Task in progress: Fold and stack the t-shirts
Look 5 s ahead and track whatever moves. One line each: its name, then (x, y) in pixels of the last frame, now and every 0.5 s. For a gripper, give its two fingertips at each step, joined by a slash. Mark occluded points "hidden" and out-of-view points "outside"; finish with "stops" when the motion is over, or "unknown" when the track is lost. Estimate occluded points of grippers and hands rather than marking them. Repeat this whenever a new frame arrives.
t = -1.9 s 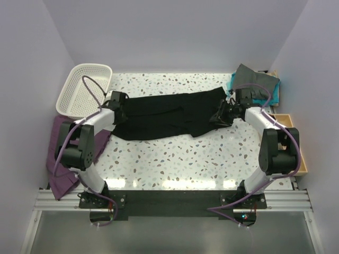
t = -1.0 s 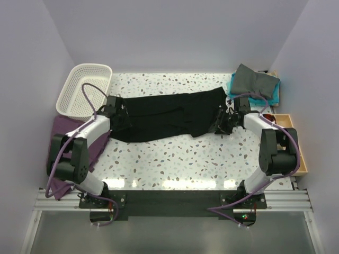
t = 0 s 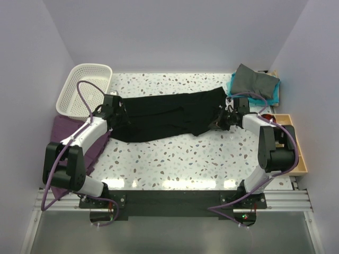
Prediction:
black t-shirt: (170, 115) (165, 114) (170, 115) (171, 115) (171, 115) (171, 115) (171, 115) (175, 122) (180, 133) (180, 137) (180, 138)
robot's left gripper: (121, 124)/(128, 122) (121, 125)/(129, 123) (122, 126)/(129, 124) (120, 127)/(128, 125) (112, 127)/(124, 123) (121, 115)/(134, 111) (134, 109)/(144, 107) (149, 130)/(159, 129) (164, 161)/(173, 162) (162, 105)/(177, 106) (180, 105)/(188, 106)
robot's right gripper: (209, 126)/(209, 127) (207, 112)/(208, 112) (204, 122)/(209, 125) (200, 109)/(201, 109) (191, 96)/(199, 102) (198, 101)/(208, 105) (201, 107)/(212, 111) (192, 93)/(203, 96) (178, 88)/(187, 92) (196, 78)/(207, 81) (200, 121)/(212, 123)

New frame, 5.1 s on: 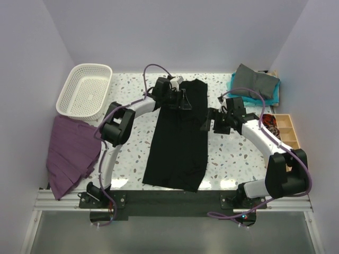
black t-shirt: (180, 138) (177, 134) (174, 128) (175, 128) (175, 128) (175, 128) (175, 128) (175, 128) (174, 129) stops
robot's left gripper: (184, 107)/(191, 108) (179, 108)/(186, 109) (174, 99)/(182, 99) (177, 114)/(186, 118) (173, 155)/(182, 159) (176, 163)/(184, 168) (178, 162)/(186, 166) (183, 163)/(183, 163) (190, 176)/(190, 176) (178, 173)/(192, 180) (161, 139)/(179, 144)
robot's right gripper: (201, 129)/(214, 131) (193, 138)/(205, 138) (187, 152)/(198, 150) (206, 135)/(223, 135) (213, 120)/(230, 123) (210, 123)/(226, 125) (209, 127)/(225, 129) (209, 128)/(224, 131) (207, 130)/(222, 132) (205, 131)/(219, 133) (198, 142)/(209, 143)

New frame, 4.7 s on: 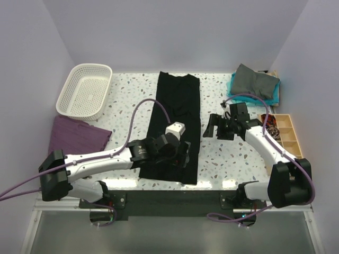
robot's left gripper: (170, 152)/(188, 159) (169, 140)/(183, 145) (183, 147)/(193, 153) (184, 153)/(190, 156) (188, 155)/(188, 155) (186, 150)/(186, 150) (171, 148)/(186, 155) (147, 151)/(164, 155) (137, 168)/(154, 168) (150, 172)/(150, 172) (154, 180)/(160, 181)
robot's right gripper: (203, 135)/(217, 137) (198, 143)/(211, 143) (201, 147)/(214, 148) (201, 147)/(214, 148) (201, 148)/(214, 149) (201, 148)/(214, 149) (201, 149)/(214, 151) (195, 165)/(207, 167) (186, 171)/(197, 172) (192, 175)/(192, 175) (198, 175)/(208, 176)

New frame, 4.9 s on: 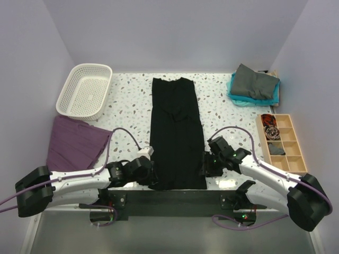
black t-shirt: (176, 137) (176, 137) (176, 135) (176, 131) (176, 124) (176, 120) stops
robot's left gripper: (154, 180)/(157, 181) (153, 180)/(160, 181) (155, 184)/(155, 184) (156, 174)/(156, 174) (154, 154)/(154, 154) (155, 138)/(155, 138) (143, 127)/(160, 126) (149, 136)/(165, 137) (151, 144)/(166, 145) (155, 136)/(170, 136) (154, 126)/(170, 128)
robot's right gripper: (199, 175)/(206, 176) (198, 180)/(207, 181) (202, 184)/(202, 184) (199, 164)/(199, 164) (199, 154)/(200, 154) (198, 135)/(200, 135) (194, 122)/(202, 122) (194, 134)/(200, 134) (191, 136)/(198, 136) (190, 135)/(196, 135) (187, 121)/(193, 121)

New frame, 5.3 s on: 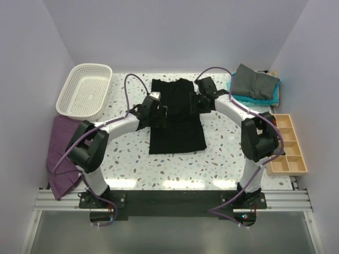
black t-shirt: (176, 118) (176, 118) (176, 118) (176, 118) (176, 120) (177, 127) (177, 130) (177, 121) (176, 114) (176, 109) (175, 109)
robot's left gripper: (147, 121)/(164, 123) (141, 135)/(158, 137) (146, 145)/(160, 147) (152, 147)/(163, 149) (158, 152)/(159, 152) (156, 156)/(156, 156) (155, 160)/(155, 160) (157, 135)/(157, 135) (156, 108)/(156, 108) (142, 96)/(157, 94) (148, 87)/(162, 86)
robot's right gripper: (191, 112)/(200, 112) (199, 127)/(211, 127) (201, 134)/(212, 136) (199, 142)/(209, 145) (200, 147)/(201, 147) (202, 153)/(202, 153) (202, 154)/(202, 154) (200, 131)/(200, 131) (196, 108)/(196, 108) (187, 88)/(199, 92) (185, 88)/(195, 90)

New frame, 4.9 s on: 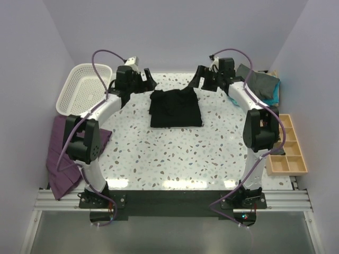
black t-shirt: (175, 109) (175, 109) (176, 104) (181, 99) (182, 99) (182, 114) (182, 138) (184, 141) stops
robot's left gripper: (141, 86)/(156, 84) (162, 101)/(173, 99) (163, 88)/(173, 87) (152, 89)/(163, 87) (151, 98)/(162, 96) (154, 102)/(167, 103) (143, 100)/(157, 103) (149, 123)/(162, 125) (150, 133)/(165, 135) (155, 130)/(168, 132) (156, 127)/(164, 128)
robot's right gripper: (188, 86)/(200, 88) (177, 98)/(184, 99) (177, 89)/(185, 90) (185, 86)/(194, 88) (179, 91)/(188, 92) (166, 106)/(177, 104) (167, 148)/(178, 141) (186, 124)/(203, 119) (190, 127)/(206, 124) (190, 116)/(203, 115) (200, 111)/(207, 112)

